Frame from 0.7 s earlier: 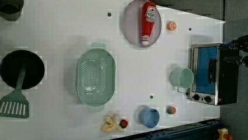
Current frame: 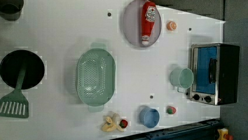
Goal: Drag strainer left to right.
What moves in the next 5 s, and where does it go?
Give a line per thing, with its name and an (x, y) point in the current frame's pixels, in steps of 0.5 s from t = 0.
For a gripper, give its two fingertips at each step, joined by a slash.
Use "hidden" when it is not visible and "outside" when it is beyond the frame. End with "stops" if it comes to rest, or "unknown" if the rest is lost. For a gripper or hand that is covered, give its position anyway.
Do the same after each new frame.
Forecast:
green oval strainer: (96, 77) (96, 77) (96, 77) (96, 77) (98, 77) (105, 77) (114, 79) (124, 75) (138, 72) (152, 72) (162, 72)
black robot gripper: outside (155, 80)/(169, 97) (132, 79)/(143, 98) (107, 75)/(114, 95) (106, 69)/(110, 89) (110, 67)/(112, 85) (115, 70)/(118, 89) (128, 66)/(130, 84) (144, 63)/(144, 80) (156, 63)/(156, 79) (164, 64)/(165, 80)

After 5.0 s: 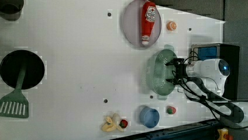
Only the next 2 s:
black robot gripper: (165, 64)/(166, 80) (174, 62)/(179, 77) (186, 59)/(194, 75) (220, 69)/(230, 86) (238, 75)/(246, 92)

